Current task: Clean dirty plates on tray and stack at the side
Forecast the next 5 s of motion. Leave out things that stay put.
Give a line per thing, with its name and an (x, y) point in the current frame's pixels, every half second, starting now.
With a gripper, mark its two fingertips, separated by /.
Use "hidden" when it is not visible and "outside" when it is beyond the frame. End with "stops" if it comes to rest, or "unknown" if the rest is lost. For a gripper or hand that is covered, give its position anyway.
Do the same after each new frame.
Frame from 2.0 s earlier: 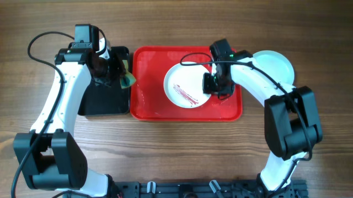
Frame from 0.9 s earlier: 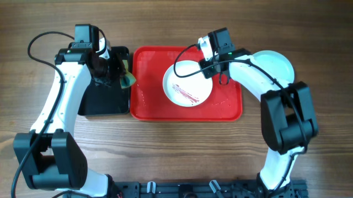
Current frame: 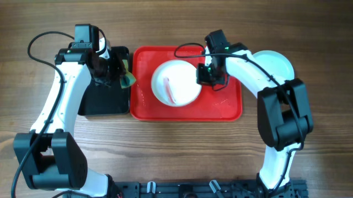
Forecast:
white plate: (176, 83) (165, 81) (164, 81) (163, 82) (164, 84) (163, 81) (163, 82) (163, 82) (163, 83) (163, 90) (162, 84)
green and yellow sponge: (127, 76) (127, 75) (140, 77) (151, 80) (156, 89) (170, 88) (173, 88) (175, 88) (162, 80) (153, 95) (173, 91)
robot's left gripper: (123, 72)/(123, 72) (123, 72)/(123, 72) (134, 72)/(134, 72) (148, 79)/(148, 79) (161, 92)/(161, 92) (165, 80)/(165, 80) (150, 78)/(150, 78) (174, 92)/(174, 92) (157, 75)/(157, 75) (153, 94)/(153, 94) (173, 89)/(173, 89)
robot's right gripper: (199, 82)/(199, 82) (188, 80)/(191, 81) (187, 83)/(187, 83) stops

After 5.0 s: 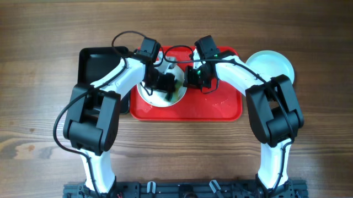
white plate: (162, 84) (162, 84) (162, 90) (162, 87) (161, 86) (162, 88) (163, 84) (161, 87) (162, 85) (178, 76) (197, 66)
green and yellow sponge: (173, 91) (157, 79) (159, 96) (164, 86) (159, 83) (156, 88) (169, 78) (157, 85) (166, 84) (158, 80) (143, 75)
robot's left gripper: (173, 89)/(173, 89) (150, 75)/(150, 75) (161, 96)/(161, 96) (176, 81)/(176, 81) (147, 79)/(147, 79) (162, 94)/(162, 94) (172, 76)/(172, 76) (145, 84)/(145, 84) (169, 88)/(169, 88) (139, 66)/(139, 66) (135, 68)/(135, 68)
robot's right gripper: (186, 85)/(186, 85) (185, 84)/(186, 84) (185, 85)/(186, 85) (186, 85)/(186, 85) (185, 85)/(186, 85) (185, 85)/(186, 85) (186, 85)/(186, 85) (184, 85)/(184, 85) (186, 86)/(186, 86) (192, 88)/(193, 88) (229, 63)/(229, 63)

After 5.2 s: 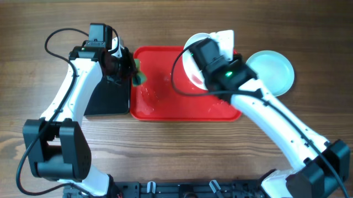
white plate: (205, 62) (211, 56) (199, 61) (178, 79) (169, 88) (167, 89) (169, 86) (171, 82) (173, 78) stops
green and yellow sponge: (138, 74) (138, 74) (138, 74) (138, 74) (138, 74) (138, 74) (142, 75) (148, 77) (154, 79) (155, 75) (157, 72)
robot's left gripper: (135, 71)/(135, 71) (134, 72)/(135, 72) (134, 72)/(134, 72) (134, 72)/(134, 72) (134, 72)/(134, 72) (134, 72)/(134, 72) (134, 72)/(134, 72) (134, 70)/(135, 70) (151, 75)/(151, 75) (158, 82)/(158, 82) (152, 75)/(152, 75)
robot's right gripper: (228, 60)/(228, 60) (225, 54)/(226, 54) (214, 59)/(214, 58) (202, 85)/(202, 85) (188, 79)/(201, 78) (183, 74)/(192, 71) (186, 76)/(187, 76) (194, 84)/(194, 84) stops

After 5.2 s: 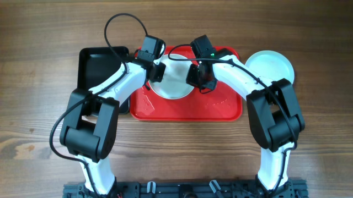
white plate: (173, 76) (174, 73) (176, 75) (175, 79) (175, 83) (175, 84) (174, 79) (172, 78) (185, 74) (206, 62) (215, 55)
green and yellow sponge: (158, 71) (162, 62) (162, 48) (168, 73) (163, 88) (171, 96) (166, 88) (153, 73) (148, 58) stops
robot's left gripper: (152, 69)/(153, 69) (154, 59)/(154, 59) (158, 51)/(158, 51) (160, 71)/(160, 71) (161, 87)/(161, 87) (175, 100)/(175, 100) (167, 84)/(167, 84) (150, 70)/(150, 70) (145, 47)/(145, 46) (145, 51)/(145, 51) (146, 51)/(146, 51)
robot's right gripper: (196, 84)/(196, 84) (195, 83)/(195, 83) (197, 82)/(198, 83) (198, 83)/(198, 83) (197, 84)/(198, 84) (197, 84)/(197, 84) (197, 83)/(197, 83) (196, 83)/(196, 83) (209, 78)/(209, 78) (239, 61)/(240, 61) (229, 57)/(229, 57)

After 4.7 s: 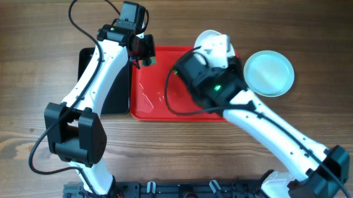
white plate: (214, 57) (216, 54) (212, 58) (224, 59) (254, 70) (270, 74) stops
green and yellow sponge: (148, 59) (148, 59) (148, 59) (148, 59) (148, 60) (143, 61) (124, 65) (105, 70) (101, 76) (97, 82) (95, 85)
robot's left gripper: (146, 51)/(146, 51) (146, 51)/(146, 51) (146, 51)/(146, 51) (146, 51)/(146, 51) (146, 52)/(146, 52) (145, 52)/(145, 52) (114, 58)/(114, 58) (105, 71)/(105, 71) (93, 80)/(118, 72) (86, 60)/(116, 51) (89, 59)/(118, 51)
robot's right gripper: (234, 58)/(234, 58) (231, 56)/(231, 55) (226, 58)/(226, 58) (236, 62)/(236, 62) (292, 75)/(292, 75) (298, 77)/(302, 80) (276, 73)/(287, 80) (250, 70)/(261, 75) (250, 73)/(260, 77) (259, 61)/(272, 64) (260, 83)/(291, 85)

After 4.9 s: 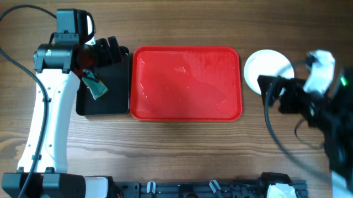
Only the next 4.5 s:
robot's left gripper: (89, 59)/(118, 51) (89, 59)/(118, 51) (89, 60)/(118, 51) (89, 60)/(118, 51) (89, 60)/(118, 51) (89, 60)/(118, 51) (78, 63)/(112, 56) (59, 89)/(95, 83) (88, 100)/(117, 99) (91, 102)/(119, 102)
robot's right gripper: (258, 78)/(288, 81) (266, 88)/(299, 90) (252, 96)/(286, 86) (236, 107)/(265, 98) (242, 104)/(271, 99) stops

